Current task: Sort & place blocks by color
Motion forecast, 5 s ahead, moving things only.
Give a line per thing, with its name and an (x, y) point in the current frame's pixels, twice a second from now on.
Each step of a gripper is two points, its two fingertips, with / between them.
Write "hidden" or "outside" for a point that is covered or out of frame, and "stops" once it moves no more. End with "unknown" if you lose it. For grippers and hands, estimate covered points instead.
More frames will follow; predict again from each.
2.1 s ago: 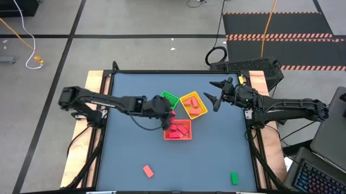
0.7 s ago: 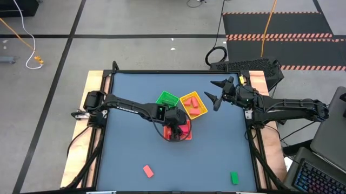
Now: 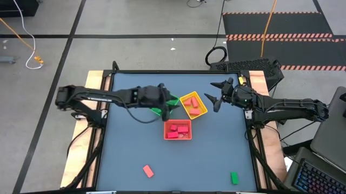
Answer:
robot's left gripper: (178, 99)/(180, 106) (171, 99)/(171, 105) (161, 92)/(161, 99) (155, 90)/(155, 96) (145, 81)/(145, 88) (139, 78)/(139, 85) (143, 82)/(143, 89) (144, 86)/(143, 93) (145, 89)/(144, 96) stops
robot's right gripper: (205, 93)/(211, 83) (200, 98)/(204, 88) (203, 122)/(204, 111) (214, 146)/(221, 137) (219, 171)/(230, 168) (227, 177)/(240, 175) (231, 179)/(244, 177) (230, 179)/(242, 177) (229, 181)/(238, 179) (232, 182)/(236, 181) (223, 177)/(228, 175)

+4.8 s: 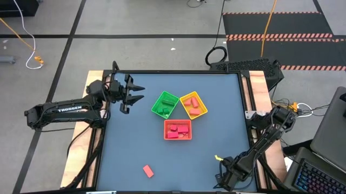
green block: hidden (210, 155) (181, 121) (167, 105) (166, 105) (164, 106) stops
robot's left gripper: (145, 89)/(144, 96) (145, 89)/(144, 96) (145, 87)/(145, 93) (146, 87)/(146, 93) (147, 88)/(147, 94) (147, 88)/(147, 94) (144, 89)/(144, 95) (150, 115)/(148, 122) (147, 146)/(144, 153) (147, 157)/(142, 165) (149, 164)/(142, 172)
robot's right gripper: (231, 182)/(235, 181) (210, 159)/(213, 158) (178, 120)/(180, 117) (165, 108)/(167, 105) (164, 104)/(167, 100) (161, 108)/(165, 101) (159, 121)/(160, 113) (166, 128)/(167, 119) (182, 109)/(185, 100) (195, 101)/(198, 92) (195, 101)/(198, 93)

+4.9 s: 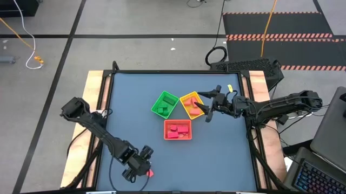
salmon-orange block: (148, 171) (148, 171) (149, 172) (149, 172) (151, 165) (153, 159) (153, 159) (154, 159) hidden (158, 158) (162, 158)
robot's left gripper: (149, 163)/(142, 171) (151, 166)/(145, 172) (150, 168)/(146, 172) (149, 169)/(149, 169) (151, 159)/(149, 162) (152, 159)/(149, 163) (153, 157)/(150, 161) (154, 158)/(150, 160) (156, 158)/(152, 160) (160, 157)/(156, 159) (161, 156)/(157, 158)

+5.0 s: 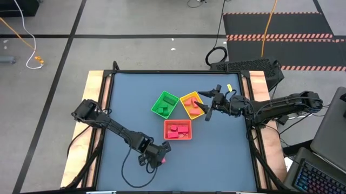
salmon-orange block: (162, 158) (162, 157) (160, 153) (160, 151) hidden hidden hidden (177, 133) (181, 120) (187, 102) (191, 102)
robot's left gripper: (161, 156)/(157, 158) (159, 158)/(159, 158) (160, 153)/(157, 156) (162, 150)/(156, 156) (165, 147)/(158, 152) (163, 150)/(158, 153) (161, 150)/(158, 153) (171, 144)/(169, 149) (181, 114)/(180, 119) (186, 102)/(186, 106) (194, 99)/(196, 103)

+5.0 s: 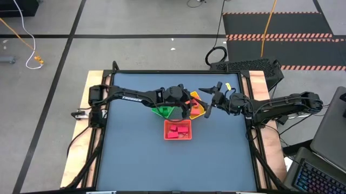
salmon-orange block: (191, 102) (194, 103) (196, 105) stops
robot's left gripper: (194, 99)/(196, 103) (194, 99)/(196, 107) (180, 97)/(181, 103) (165, 97)/(166, 100) (153, 100)/(153, 103) (142, 104)/(142, 107) (138, 106)/(138, 109) (139, 107)/(139, 110) (132, 108)/(132, 111) (131, 111)/(131, 115) (134, 108)/(134, 111)
robot's right gripper: (195, 98)/(199, 89) (195, 98)/(199, 89) (196, 96)/(200, 88) (195, 102)/(198, 93) (195, 102)/(197, 94) (199, 107)/(201, 99) (214, 111)/(214, 103) (214, 113)/(214, 104) stops

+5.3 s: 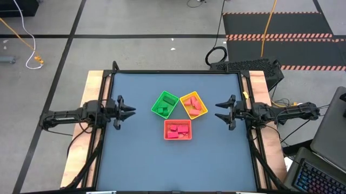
robot's right gripper: (215, 113)/(216, 105) (214, 116)/(214, 108) (214, 113)/(215, 105) (214, 114)/(214, 114) stops

